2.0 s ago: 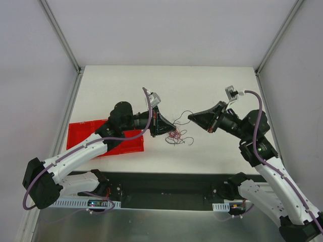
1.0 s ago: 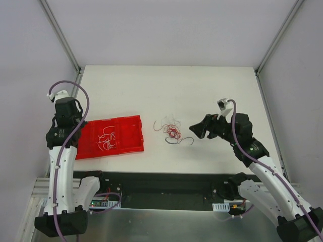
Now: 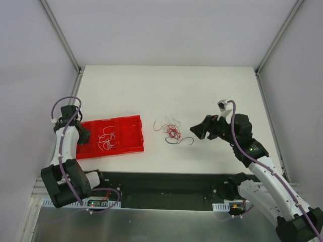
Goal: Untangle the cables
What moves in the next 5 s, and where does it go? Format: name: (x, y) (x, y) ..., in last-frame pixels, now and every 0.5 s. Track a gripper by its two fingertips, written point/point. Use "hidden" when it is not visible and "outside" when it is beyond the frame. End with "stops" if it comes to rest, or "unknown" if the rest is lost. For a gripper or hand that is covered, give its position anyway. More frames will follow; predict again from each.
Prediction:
dark purple cable: (178, 141) (178, 141) (178, 141) (178, 141) (179, 140) (180, 138) (181, 137) (188, 134) (185, 141) (203, 151) (195, 145)
red cable: (171, 131) (171, 131) (171, 131) (171, 131) (175, 130) (180, 128) (186, 126) (206, 117) (207, 125) (215, 132) (224, 108)
red cable: (174, 134) (174, 134) (174, 134) (174, 134) (176, 133) (180, 132) (183, 131) (189, 129) (190, 143) (208, 155) (196, 145)
robot's left gripper: (86, 141)/(87, 140) (80, 133)/(93, 120) (146, 127)/(156, 127) (157, 138)/(166, 140) (157, 139)/(166, 140) (167, 132)/(178, 132) (178, 129)/(188, 129) (179, 132)/(186, 131) (177, 128)/(186, 129) (195, 125)/(202, 132) (203, 125)/(211, 130)
robot's right gripper: (191, 128)/(200, 126) (191, 130)/(201, 129) (190, 140)/(199, 141) (179, 131)/(183, 131) (175, 130)/(175, 130) (179, 126)/(179, 126) (186, 119)/(186, 119) (228, 99)/(228, 99) (225, 102)/(225, 102) (225, 103)/(225, 103) (227, 97)/(227, 97)

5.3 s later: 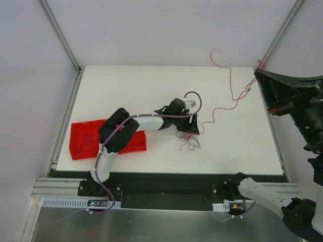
red cable: (231, 92) (225, 104) (210, 123) (200, 129) (196, 131) (196, 130) (178, 125) (143, 110) (130, 120) (128, 130) (129, 132)
red cable: (187, 138) (173, 137) stops
robot's left gripper: (191, 131)/(199, 134) (184, 126)/(193, 130) (180, 111)/(188, 121) (188, 112)/(194, 128) (197, 119)/(202, 129) (207, 123)/(207, 123) (185, 115)/(185, 115) (136, 101)/(136, 101) (128, 118)/(128, 118) (127, 136)/(127, 136) (125, 133)/(130, 132)
robot's right gripper: (256, 68)/(256, 68) (237, 76)/(237, 76) (227, 104)/(227, 104) (207, 115)/(207, 115) (206, 114)/(206, 114) (207, 115)/(207, 115) (202, 121)/(215, 112) (201, 125)/(215, 119) (200, 128)/(214, 122) stops

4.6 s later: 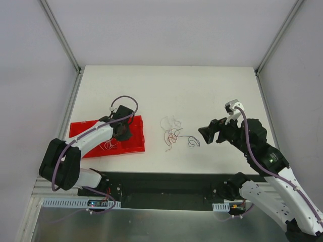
dark purple cable: (190, 140) (190, 140) (190, 140) (190, 140) (189, 141) (195, 132) (191, 129) (187, 128) (185, 127) (159, 115) (100, 118)
robot's left gripper: (127, 138)/(127, 138) (124, 133)/(131, 131) (126, 123)/(139, 122) (160, 136)/(170, 139) (164, 136)/(174, 140) (165, 130)/(175, 135) (174, 123)/(181, 132) (183, 129)/(189, 135) (188, 131)/(188, 131) (168, 122)/(168, 122) (86, 112)/(86, 112)
robot's right gripper: (200, 128)/(213, 123) (200, 128)/(214, 123) (195, 131)/(208, 126) (191, 140)/(201, 139) (191, 142)/(195, 142) (199, 134)/(199, 134) (200, 125)/(200, 125) (192, 129)/(192, 129) (191, 130)/(191, 130) (199, 130)/(209, 127) (201, 130)/(212, 127)

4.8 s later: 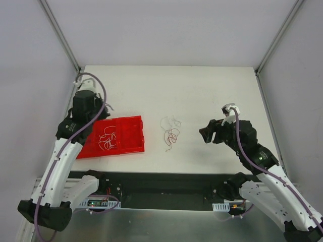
dark purple cable: (106, 107) (86, 138) (89, 150) (91, 161) (91, 161) (91, 161) (91, 161) (91, 161) (83, 156) (81, 148) (81, 142)
robot's left gripper: (107, 108)/(107, 108) (82, 124)/(83, 123) (78, 132)/(88, 122) (87, 137)/(100, 123) (83, 158)/(88, 144) (86, 159)/(87, 153) (85, 167)/(86, 158) (87, 170)/(88, 163) (80, 158)/(80, 158) (77, 143)/(77, 142) (72, 145)/(77, 129)
robot's right gripper: (200, 130)/(212, 127) (201, 130)/(212, 127) (201, 130)/(212, 128) (195, 129)/(206, 126) (189, 126)/(199, 125) (186, 128)/(196, 127) stops

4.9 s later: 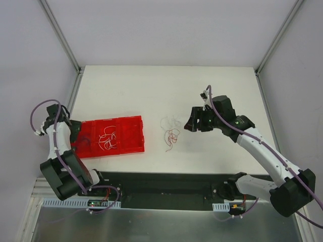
red cable: (172, 138) (172, 138) (171, 138) (174, 138) (185, 135) (193, 130) (189, 133) (187, 135) (188, 135) (182, 136) (182, 137)
robot's left gripper: (75, 147)/(79, 131) (103, 120)/(119, 111) (151, 133)/(162, 137) (159, 133)/(170, 137) (174, 131)/(184, 133) (175, 129)/(184, 134) (177, 129)/(183, 136) (182, 132)/(182, 132) (179, 128)/(179, 130) (180, 130)/(184, 138) (175, 122)/(185, 132)
robot's right gripper: (185, 127)/(195, 126) (188, 128)/(198, 127) (175, 137)/(180, 136) (172, 136)/(172, 136) (185, 135)/(185, 135) (196, 128)/(196, 128) (191, 132)/(191, 132) (189, 134)/(189, 134) (191, 135)/(191, 135) (184, 136)/(184, 136) (183, 137)/(183, 137)

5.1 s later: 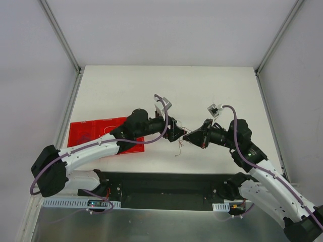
red cable: (182, 138) (180, 133) (182, 131) (183, 129) (184, 128) (182, 126) (166, 128) (156, 129) stops
robot's left gripper: (177, 121)/(186, 131) (169, 112)/(173, 113) (168, 112)/(168, 112) (159, 110)/(164, 112) (149, 108)/(162, 109) (154, 106)/(166, 109) (148, 109)/(158, 110) (142, 105)/(152, 108) (137, 118)/(147, 120) (137, 121)/(147, 123) (138, 121)/(148, 123)
robot's right gripper: (183, 137)/(183, 137) (185, 137)/(185, 137) (192, 133)/(192, 133) (198, 134)/(198, 134) (201, 137)/(201, 137) (224, 133)/(224, 133) (244, 133)/(244, 133) (186, 126)/(193, 123) (158, 104)/(165, 103) (155, 104)/(159, 103) (156, 107)/(158, 107)

